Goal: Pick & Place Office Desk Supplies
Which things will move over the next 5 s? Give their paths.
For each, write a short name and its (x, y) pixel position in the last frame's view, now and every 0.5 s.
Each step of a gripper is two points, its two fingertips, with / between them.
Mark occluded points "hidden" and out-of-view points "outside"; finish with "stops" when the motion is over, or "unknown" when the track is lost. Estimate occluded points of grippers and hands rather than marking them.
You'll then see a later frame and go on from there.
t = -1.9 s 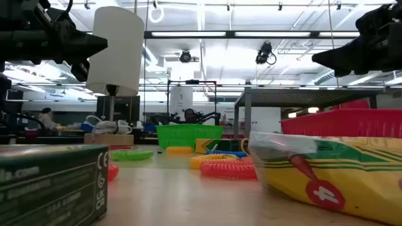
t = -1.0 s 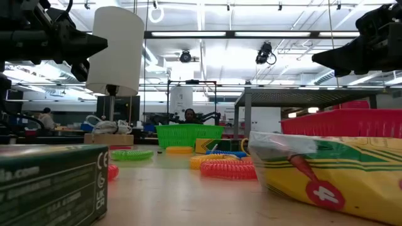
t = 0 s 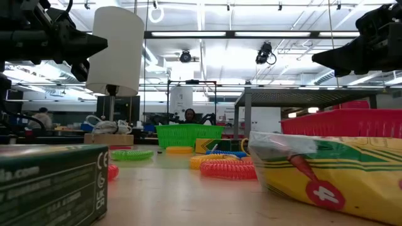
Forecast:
robot's left gripper: (108, 45)/(107, 43) (108, 45)/(107, 43) (108, 44)/(106, 43) (108, 45)/(107, 44) (111, 49)/(110, 47) (111, 49)/(110, 48) (110, 47)/(109, 46) (112, 53)/(110, 49) (115, 62)/(109, 50) (117, 73)/(111, 64) (117, 72)/(111, 64)
robot's right gripper: (313, 58)/(312, 59) (313, 58)/(312, 59) (313, 48)/(312, 49) (314, 35)/(313, 36) (314, 34)/(313, 35) (315, 32)/(314, 33) (313, 34)/(312, 36) (310, 47)/(308, 52) (296, 62)/(292, 71) (259, 86)/(256, 87) (254, 117)/(247, 118)

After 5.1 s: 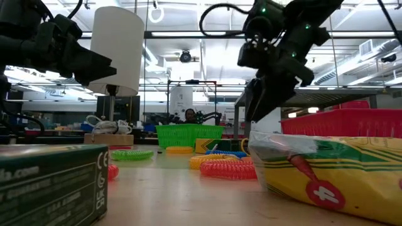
red plastic basket: (355, 134) (355, 134) (355, 134) (355, 134) (355, 134) (355, 134) (355, 134) (355, 134) (355, 134) (355, 134) (351, 121)
robot's right gripper: (254, 123)/(246, 123) (255, 138)/(247, 137) (253, 141)/(246, 140) (255, 142)/(247, 141) (252, 141)/(251, 141) (235, 117)/(233, 117) (239, 139)/(228, 134) (239, 143)/(232, 141) (242, 137)/(241, 137) (242, 130)/(236, 128) (246, 153)/(229, 142)

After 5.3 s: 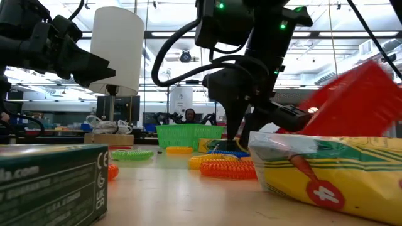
thin yellow cord: (247, 149) (245, 148) (246, 146) (245, 141) (241, 115) (204, 80) (178, 99) (181, 125) (185, 129) (187, 134) hidden
red plastic basket: (348, 113) (342, 134) stops
robot's left gripper: (116, 74)/(109, 66) (116, 74)/(109, 66) (116, 74)/(109, 67) (116, 75)/(109, 67) (116, 75)/(108, 67) (116, 75)/(109, 67) (116, 74)/(109, 66) (116, 76)/(110, 69) (116, 81)/(111, 75) (117, 83)/(113, 78) (117, 85)/(115, 80)
robot's right gripper: (242, 149)/(233, 143) (239, 144)/(238, 143) (242, 137)/(239, 135) (238, 129)/(238, 129) (236, 92)/(236, 92) (197, 28)/(197, 28) (174, 68)/(174, 68) (181, 107)/(181, 106) (184, 113)/(184, 110) (191, 117)/(190, 110) (189, 113)/(186, 103)

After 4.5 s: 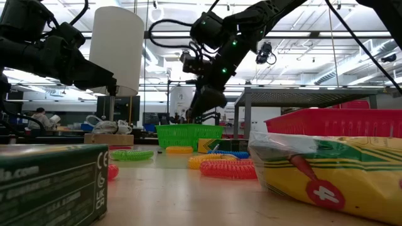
thin red cord: (118, 148) (118, 148) (118, 148) (118, 148) (118, 144) (118, 141) (117, 137) (121, 110) (125, 84) (128, 63) (128, 64)
robot's left gripper: (117, 83)/(113, 78) (117, 85)/(115, 80) (114, 110)/(114, 109) (111, 126)/(109, 128) (104, 150)/(100, 153) (108, 151)/(108, 151) (122, 134)/(122, 134) (144, 85)/(144, 85) (153, 66)/(153, 66) (133, 32)/(133, 32) (115, 34)/(115, 34)
robot's right gripper: (191, 117)/(190, 110) (189, 113)/(186, 103) (185, 100)/(180, 92) (200, 93)/(192, 87) (201, 91)/(192, 86) (201, 92)/(192, 86) (201, 90)/(191, 86) (165, 52)/(159, 55) (162, 57)/(159, 58) (164, 59)/(161, 62) (142, 23)/(140, 26)

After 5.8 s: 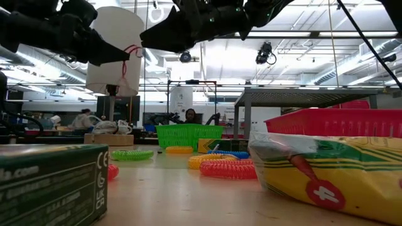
thin red cord: (129, 65) (137, 67) (139, 70) (138, 70) (137, 70) (137, 72) (147, 85) (166, 99) (175, 103) (182, 104) (189, 107)
robot's left gripper: (130, 56)/(130, 56) (138, 58)/(138, 58) (138, 58)/(138, 58) (138, 58)/(138, 58) (137, 55)/(137, 55) (139, 58)/(135, 52) (136, 59)/(131, 51) (133, 67)/(128, 61) stops
robot's right gripper: (141, 37)/(142, 44) (142, 43)/(146, 50) (144, 46)/(148, 54) (147, 52)/(148, 54) (148, 55)/(148, 55) (148, 55)/(148, 55) (152, 64)/(152, 64) (169, 80)/(169, 80) (186, 85)/(186, 85) (185, 90)/(186, 90) (189, 95)/(190, 96)

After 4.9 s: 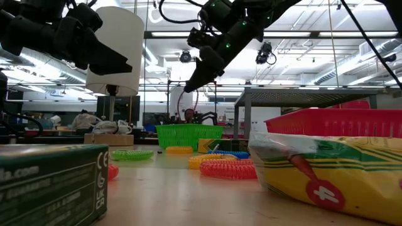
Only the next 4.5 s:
thin red cord: (187, 105) (196, 114) (193, 126) hidden hidden hidden hidden hidden hidden hidden
robot's left gripper: (133, 68)/(127, 61) (133, 67)/(127, 59) (133, 65)/(127, 56) (133, 66)/(126, 58) (130, 76)/(120, 64) (115, 97)/(97, 83) (124, 74)/(103, 60) (120, 91)/(101, 80) (115, 112)/(96, 101) (117, 135)/(100, 129)
robot's right gripper: (185, 91)/(186, 92) (196, 101)/(195, 99) (191, 109)/(187, 105) (186, 98)/(182, 96) (176, 93)/(174, 93) (128, 24)/(127, 29) outside outside (235, 39)/(235, 43) (237, 42)/(237, 45)

